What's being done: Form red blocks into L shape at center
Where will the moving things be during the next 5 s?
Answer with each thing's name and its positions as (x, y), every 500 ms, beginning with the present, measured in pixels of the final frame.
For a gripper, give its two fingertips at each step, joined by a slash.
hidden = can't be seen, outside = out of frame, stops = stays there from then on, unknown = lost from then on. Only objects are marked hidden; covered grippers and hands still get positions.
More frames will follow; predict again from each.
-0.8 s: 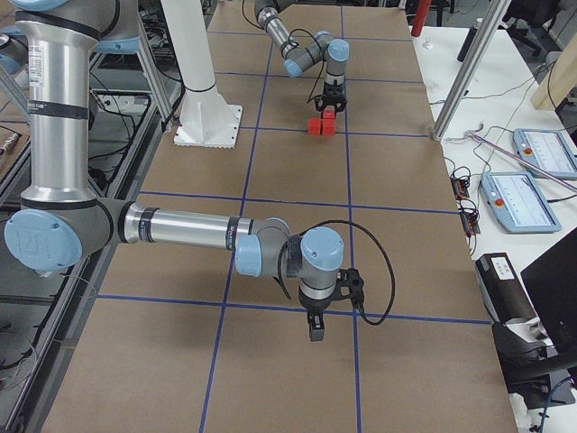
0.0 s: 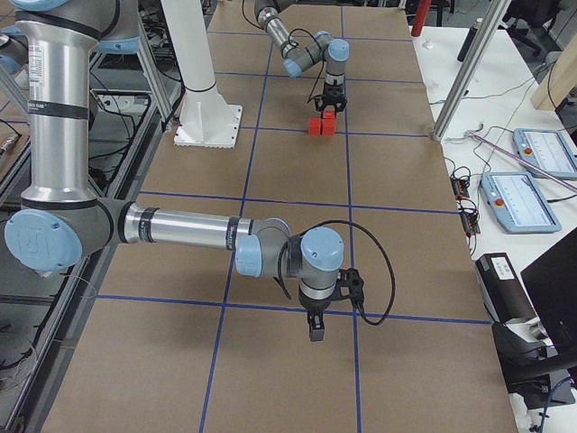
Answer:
robot's left gripper: (333, 121)/(322, 120) (333, 121)/(322, 120) (332, 121)/(321, 120) (332, 121)/(321, 120) (332, 121)/(320, 120) (336, 119)/(317, 118) (341, 112)/(322, 111) (360, 76)/(343, 77) (360, 27)/(350, 33) outside/(337, 0) outside

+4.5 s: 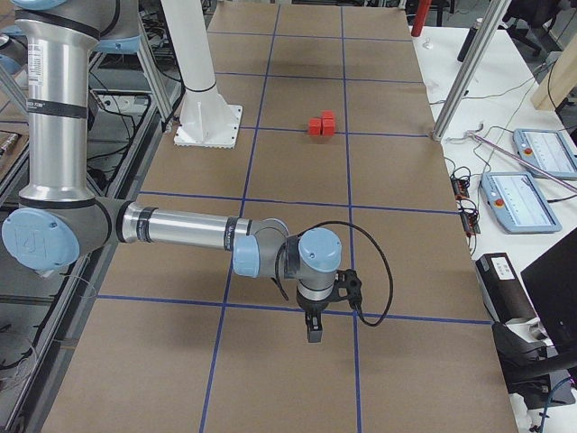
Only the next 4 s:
robot's left gripper: outside outside outside/(334, 3) outside/(334, 4) outside/(331, 4) outside/(329, 3) stops

